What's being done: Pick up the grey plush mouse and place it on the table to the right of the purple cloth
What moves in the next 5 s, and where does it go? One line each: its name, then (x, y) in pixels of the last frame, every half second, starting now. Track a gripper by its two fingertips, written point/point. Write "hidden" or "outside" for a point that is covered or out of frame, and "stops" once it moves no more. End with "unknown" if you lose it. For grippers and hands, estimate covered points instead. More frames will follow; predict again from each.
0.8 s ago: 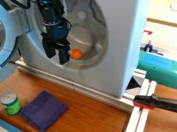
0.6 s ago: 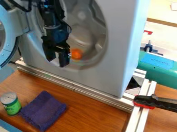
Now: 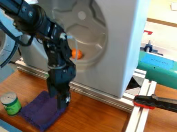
grey plush mouse: hidden hidden hidden hidden hidden hidden (79, 99) (74, 105) (76, 109) (77, 109) (78, 109)
black robot gripper: (53, 96)/(62, 109) (59, 120)/(68, 131) outside outside outside outside (70, 102)/(74, 107) (66, 107)/(70, 113) (66, 111)/(74, 119) (65, 86)/(76, 97) (65, 71)/(77, 83)

